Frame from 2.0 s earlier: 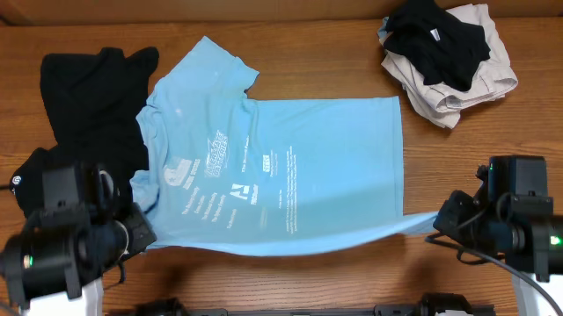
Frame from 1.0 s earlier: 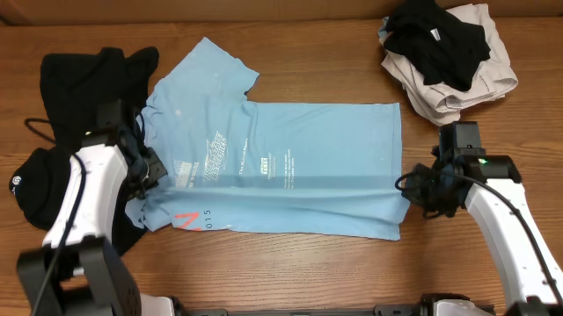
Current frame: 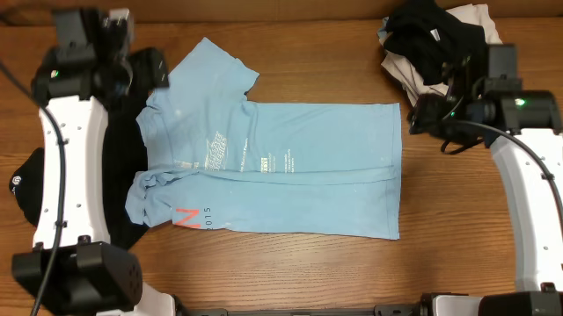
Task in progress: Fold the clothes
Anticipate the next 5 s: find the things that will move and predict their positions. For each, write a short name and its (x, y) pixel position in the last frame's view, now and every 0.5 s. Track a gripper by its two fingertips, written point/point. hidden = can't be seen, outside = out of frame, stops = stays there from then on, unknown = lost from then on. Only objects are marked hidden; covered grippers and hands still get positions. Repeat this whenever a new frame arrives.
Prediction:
light blue printed T-shirt: (260, 158) (260, 158) (260, 158) (260, 158) (260, 158) (262, 160) (264, 163) (265, 163) (265, 163) (265, 163) (267, 170)
robot's left gripper: (124, 65)/(170, 61) (175, 44)/(213, 50) (189, 50)/(222, 57) (195, 63)/(220, 69) (210, 72)/(211, 72) (194, 79)/(194, 79) (187, 79)/(187, 79) (187, 82)/(188, 82) (182, 82)/(183, 82) (176, 79)/(176, 79) (170, 111)/(170, 111)
robot's right gripper: (409, 116)/(435, 123) (405, 118)/(432, 124) (400, 127)/(427, 133) (399, 127)/(426, 133) (399, 119)/(425, 124) (395, 95)/(416, 99) (381, 101)/(400, 104) (383, 109)/(400, 110) (392, 112)/(392, 112) (397, 105)/(397, 105) (398, 126)/(398, 126)

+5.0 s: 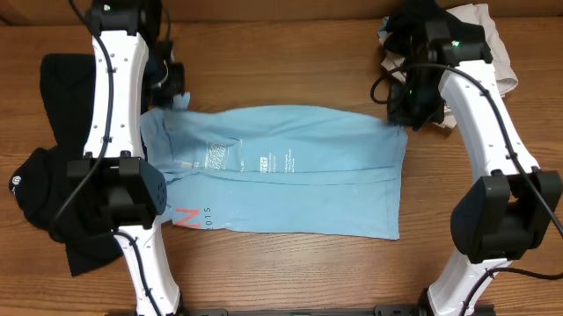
light blue printed T-shirt: (267, 170) (264, 185) (263, 190) (262, 191) (262, 191) (279, 191) (297, 190) (276, 190) (265, 190) (264, 190) (259, 190)
robot's left gripper: (170, 111)/(170, 111) (146, 153)/(146, 153) (150, 173)/(153, 172) (130, 183)/(176, 175) (121, 120)/(168, 109) (114, 107)/(163, 96) (114, 102)/(163, 91) (114, 100)/(163, 89) (114, 101)/(163, 90) (146, 134)/(189, 127) (189, 173)/(226, 175)
robot's right gripper: (398, 126)/(398, 126) (394, 143)/(394, 143) (395, 175)/(396, 175) (382, 177)/(412, 185) (377, 196)/(400, 203) (400, 201)/(401, 201) (435, 177)/(436, 177) (351, 167)/(353, 167) (281, 182)/(320, 177) (309, 164)/(349, 163) (317, 161)/(358, 160)

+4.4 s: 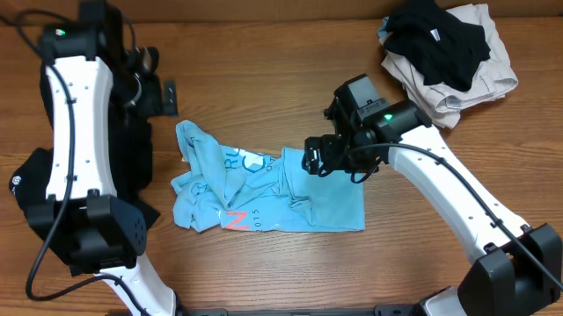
light blue printed T-shirt: (265, 190) (260, 190) (255, 190) (250, 190) (241, 183) (259, 183) stops
robot's left gripper: (132, 123)/(178, 114) (192, 169)/(228, 170) (186, 188)/(221, 189) (184, 185)/(185, 185) (198, 156)/(199, 156) (268, 158)/(305, 177) (218, 89)/(264, 92) (148, 84)/(194, 73) (148, 88)/(194, 77) stops
robot's right gripper: (304, 166)/(344, 165) (317, 161)/(358, 159) (317, 161)/(358, 159) (321, 167)/(360, 165) (362, 147)/(395, 154) (399, 132)/(434, 143) (369, 127)/(401, 131) (238, 160)/(267, 141) (235, 158)/(251, 146) (239, 163)/(245, 159) (297, 157)/(297, 157)

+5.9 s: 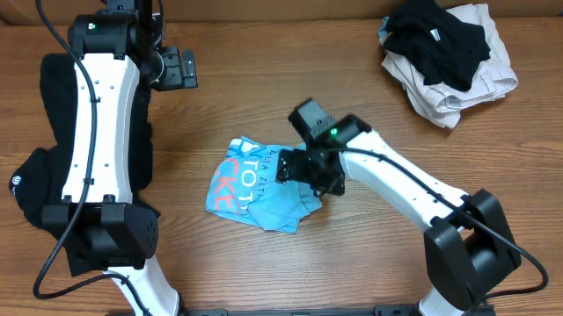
light blue printed T-shirt: (263, 184) (246, 181) (260, 142) (337, 59) (410, 16) (426, 27) (441, 39) (447, 39) stops
robot's right gripper: (281, 180)/(321, 190) (267, 184)/(285, 194) (267, 157)/(269, 158) (348, 34)/(349, 35) outside (460, 40)/(465, 53) (491, 49)/(517, 77) (440, 81)/(483, 93) (428, 115)/(470, 129) (393, 112)/(442, 100) (380, 184)/(424, 173)

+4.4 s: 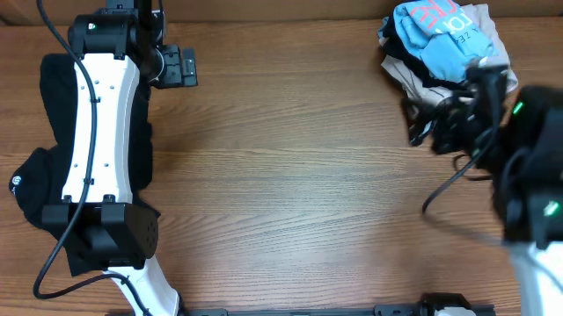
robot's left gripper: (144, 83)/(191, 77) (144, 83)/(191, 77) (144, 83)/(191, 77) (144, 83)/(191, 77) (140, 78)/(190, 73) (104, 94)/(166, 89) (137, 147)/(190, 149) (154, 178)/(201, 180) (155, 186)/(201, 186) stops
robot's right gripper: (403, 103)/(451, 96) (382, 178)/(427, 167) (378, 190)/(421, 178) stops

